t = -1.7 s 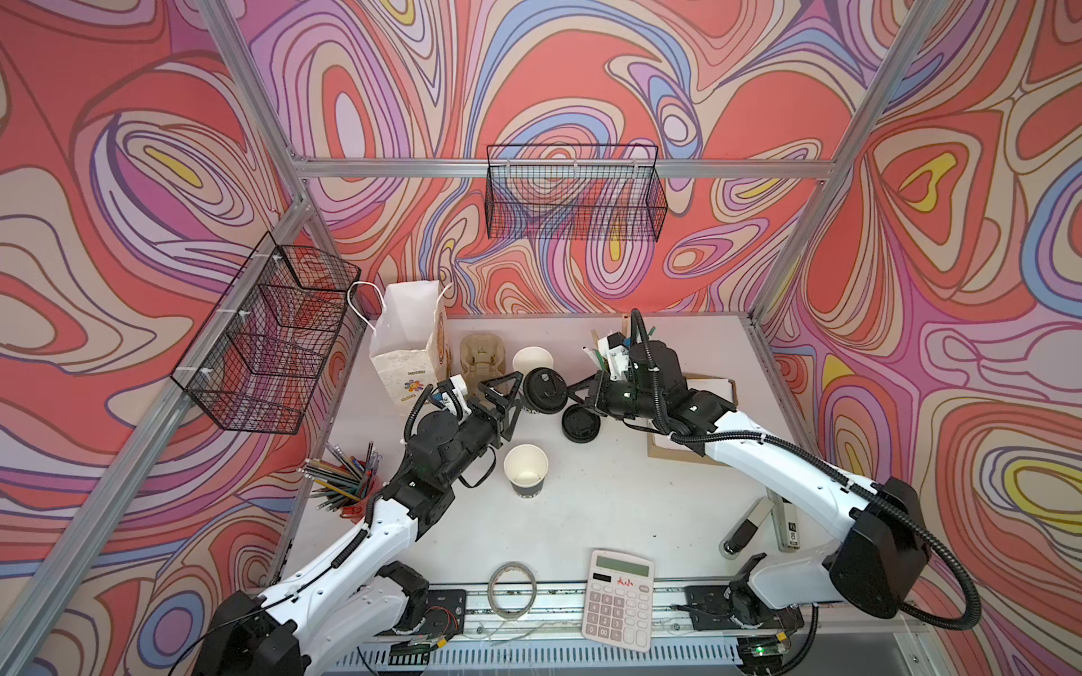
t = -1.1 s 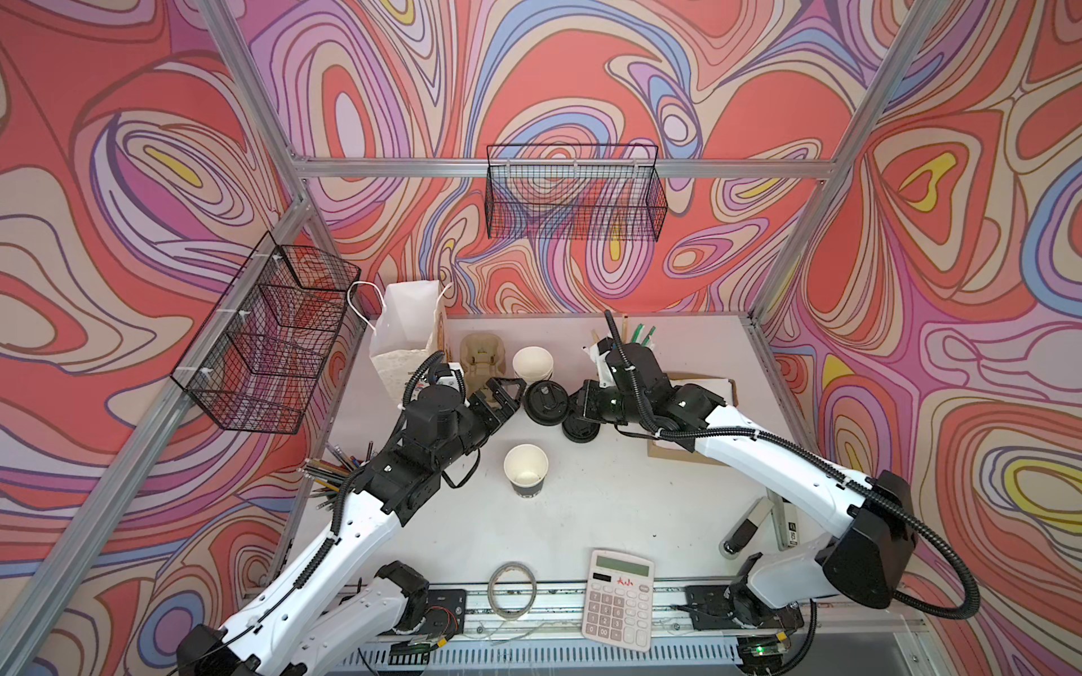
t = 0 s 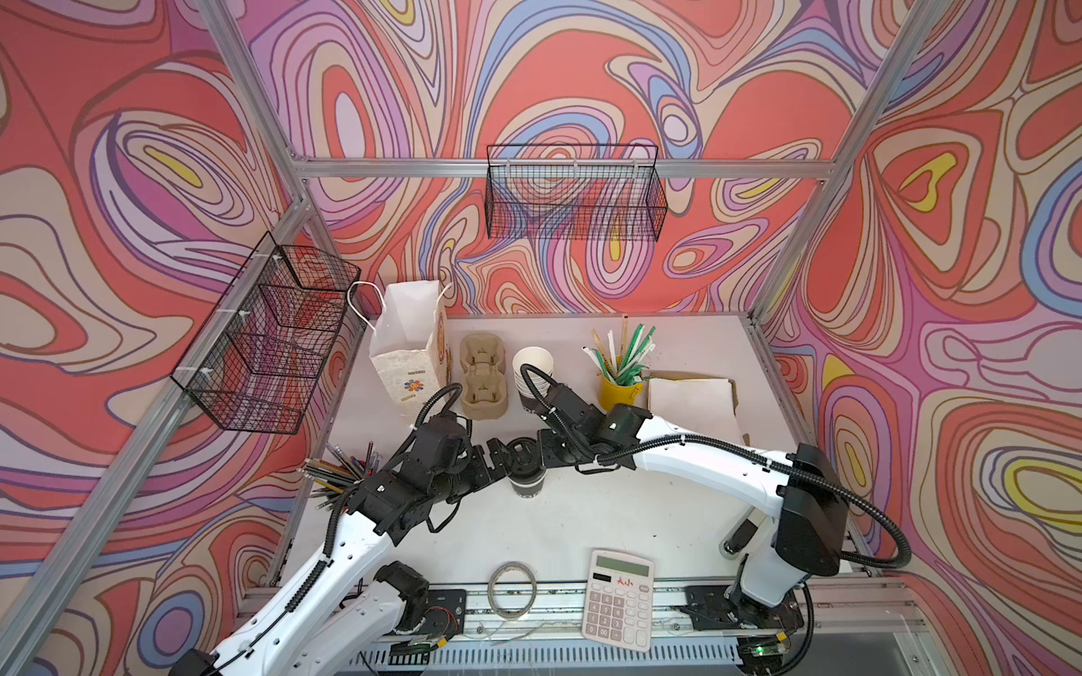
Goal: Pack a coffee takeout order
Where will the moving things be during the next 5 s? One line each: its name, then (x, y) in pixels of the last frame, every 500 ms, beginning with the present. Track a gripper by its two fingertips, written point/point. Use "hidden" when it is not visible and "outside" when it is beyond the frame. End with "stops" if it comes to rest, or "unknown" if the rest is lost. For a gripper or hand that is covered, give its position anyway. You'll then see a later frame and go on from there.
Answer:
robot's left gripper: (478, 474)/(514, 455) (485, 484)/(517, 463) (486, 489)/(514, 469) (490, 485)/(515, 467) (491, 486)/(514, 468) (494, 484)/(517, 466) (494, 479)/(517, 462) (492, 482)/(514, 466) (485, 469)/(516, 447) (463, 465)/(484, 431) (469, 476)/(487, 440)
robot's right gripper: (543, 452)/(544, 452) (545, 456)/(545, 456) (544, 455)/(544, 455) (546, 454)/(546, 454) (544, 454)/(550, 453) (546, 459)/(551, 458) (538, 446)/(550, 443) (539, 454)/(548, 453) (522, 445)/(562, 432) (511, 444)/(550, 427) (507, 466)/(541, 449)

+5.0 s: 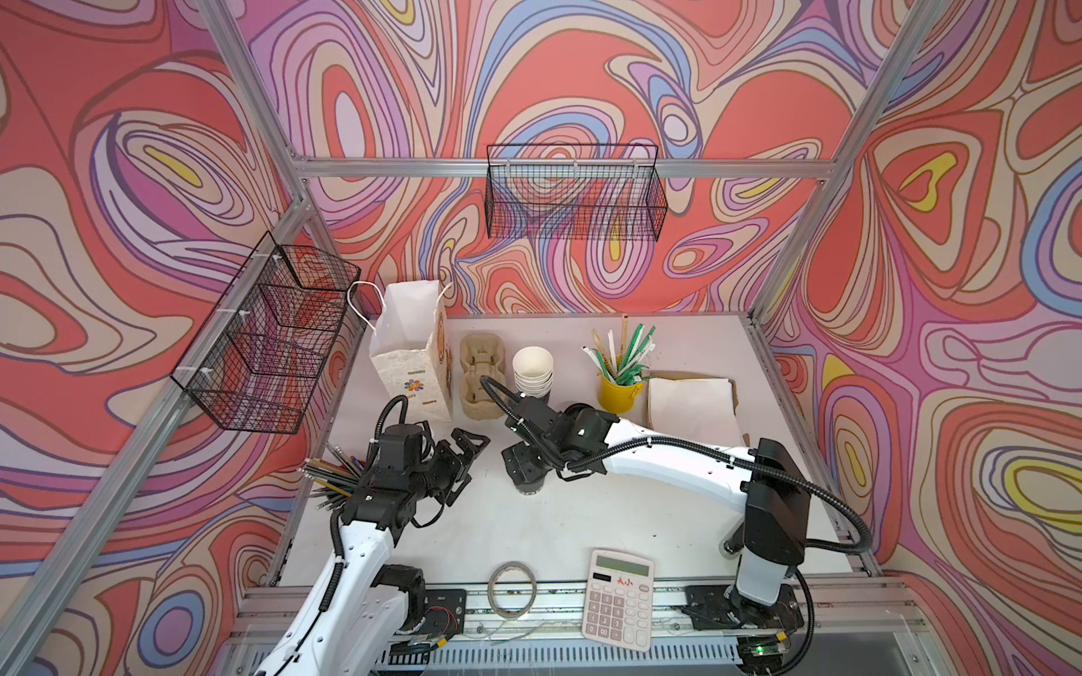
black cup lid: (526, 460) (526, 460) (526, 460) (526, 460) (526, 460) (526, 460) (532, 462) (542, 465) (556, 467) (578, 468) (609, 468)
paper coffee cup: (526, 470) (526, 470) (526, 470) (526, 470) (526, 470) (526, 470) (533, 472) (544, 475) (557, 476) (578, 477) (607, 477)
robot's left gripper: (469, 476)/(487, 440) (470, 479)/(488, 443) (470, 479)/(488, 444) (470, 479)/(488, 444) (470, 480)/(488, 445) (472, 476)/(490, 442) (478, 469)/(494, 437) (489, 474)/(508, 443) (498, 472)/(518, 444) (520, 468)/(544, 444) (540, 466)/(566, 445)
robot's right gripper: (507, 466)/(541, 448) (511, 468)/(541, 452) (512, 470)/(543, 453) (514, 472)/(543, 455) (515, 473)/(542, 456) (514, 470)/(540, 455) (518, 471)/(544, 456) (527, 473)/(554, 458) (539, 472)/(566, 457) (560, 476)/(589, 462) (592, 471)/(622, 461)

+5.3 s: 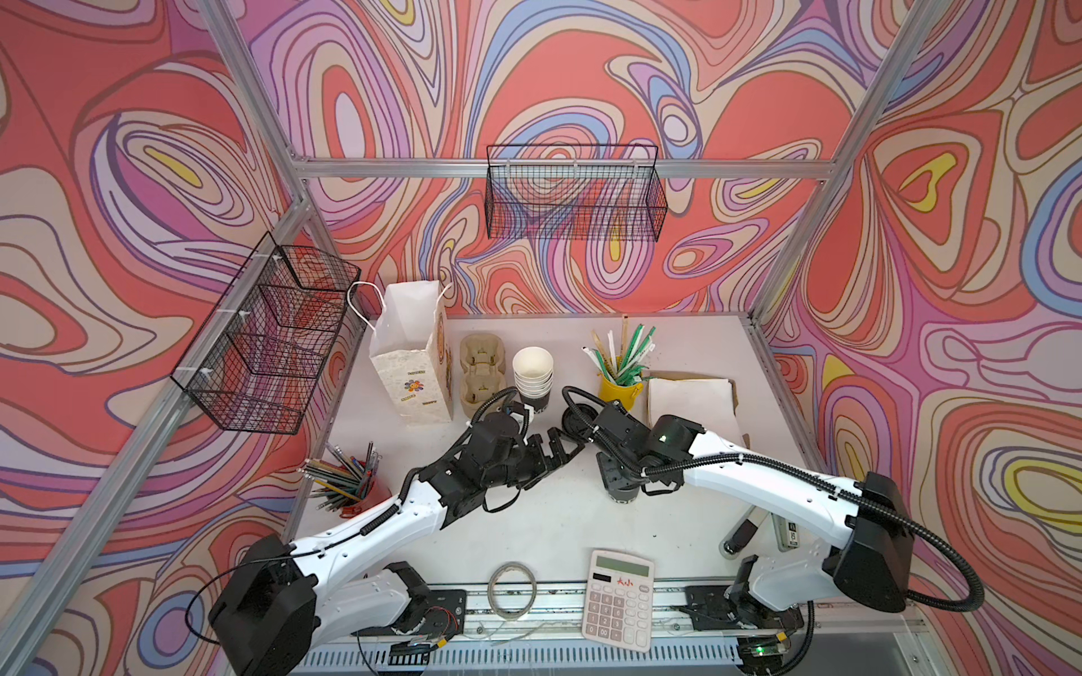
black cup lid: (626, 470) (649, 472) (662, 474) (665, 477) (668, 482) stops
paper coffee cup: (624, 478) (648, 479) (660, 481) (663, 484) (667, 489) stops
robot's left gripper: (555, 463)/(583, 444) (575, 455)/(605, 438) (579, 461)/(610, 446) (585, 463)/(617, 449) (587, 464)/(619, 450) (588, 465)/(620, 451) (588, 463)/(621, 449) (588, 463)/(620, 449) (587, 462)/(620, 448) (582, 460)/(615, 447) (508, 416)/(543, 400)
robot's right gripper: (607, 470)/(637, 462) (632, 469)/(663, 464) (644, 470)/(676, 468) (645, 473)/(681, 471) (648, 478)/(686, 476) (649, 479)/(688, 477) (650, 479)/(687, 476) (653, 483)/(694, 478) (656, 481)/(695, 475) (652, 472)/(694, 467) (626, 420)/(673, 416)

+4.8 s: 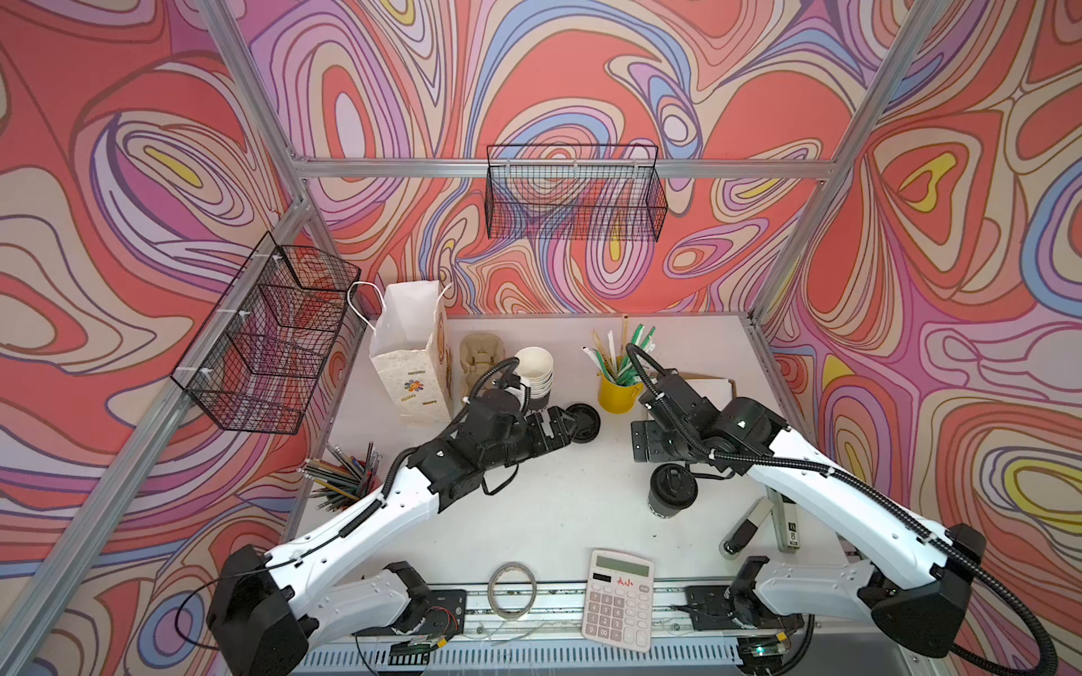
robot's left gripper: (545, 434)/(579, 421) (474, 414)/(509, 394) (467, 436)/(486, 417) (465, 423)/(476, 408) (462, 413)/(468, 403) (464, 410)/(469, 403) stops
robot's right gripper: (635, 439)/(683, 436) (595, 400)/(639, 393) (563, 376)/(603, 368) (550, 379)/(588, 371) (550, 383)/(588, 375) (549, 386)/(587, 377) (549, 390)/(587, 380) stops

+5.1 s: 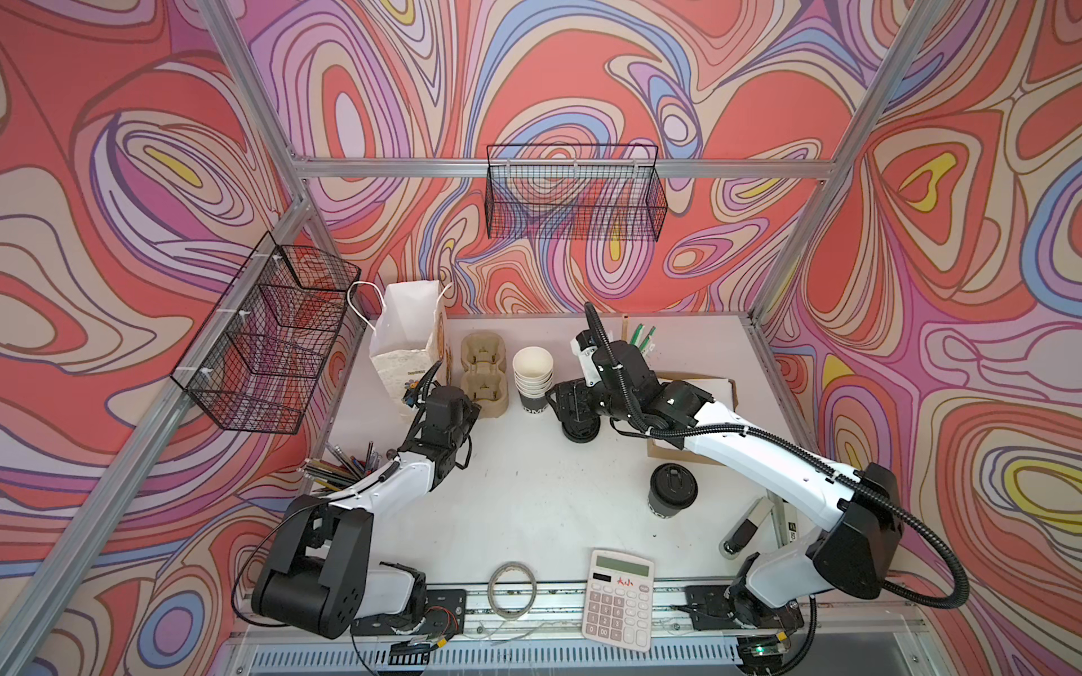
brown pulp cup carrier: (484, 370) (485, 372) (485, 372) (485, 372) (485, 372) (486, 371) (487, 368) (489, 363) (485, 355) (484, 353) (500, 348)
robot's left gripper: (467, 404)/(469, 400) (468, 405)/(469, 403) (466, 401)/(467, 399) (463, 410)/(470, 394) (463, 405)/(468, 394) (467, 399)/(468, 398) (467, 395)/(467, 394) (468, 392)/(469, 391) (465, 384)/(465, 383) (459, 387)/(459, 386) (466, 383)/(467, 382)
robot's right gripper: (546, 395)/(584, 386) (548, 396)/(586, 386) (547, 397)/(585, 387) (547, 398)/(585, 388) (546, 399)/(583, 389) (546, 399)/(584, 389) (546, 399)/(584, 389) (546, 399)/(584, 388) (549, 385)/(587, 375) (553, 372)/(592, 360) (562, 362)/(600, 343)

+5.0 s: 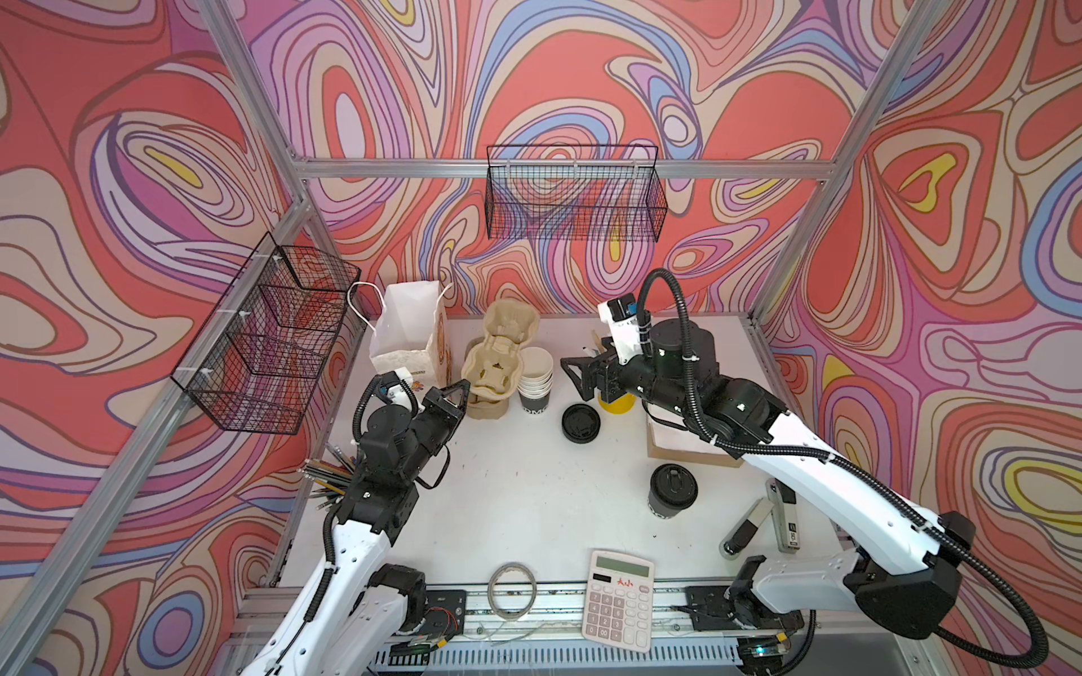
brown pulp cup carrier: (500, 348) (539, 373) (555, 407) (565, 424) (567, 425) (570, 428) (571, 429) (571, 431) (569, 420) stops
robot's left gripper: (466, 383)/(467, 382) (495, 396)/(496, 395) (509, 417)/(510, 417) (523, 428)/(523, 427) (524, 426)/(525, 426) (526, 427)/(527, 427) (527, 428)/(529, 428) (521, 425)/(535, 421) (423, 362)/(449, 341) (360, 351)/(401, 327) (358, 359)/(399, 337)
robot's right gripper: (562, 362)/(600, 343) (545, 367)/(583, 346) (547, 399)/(580, 383) (553, 430)/(583, 416) (558, 429)/(582, 419) (564, 429)/(581, 421) (567, 430)/(580, 424) (568, 430)/(579, 425) (567, 419)/(578, 414) (561, 411)/(572, 406) (559, 409)/(569, 405)

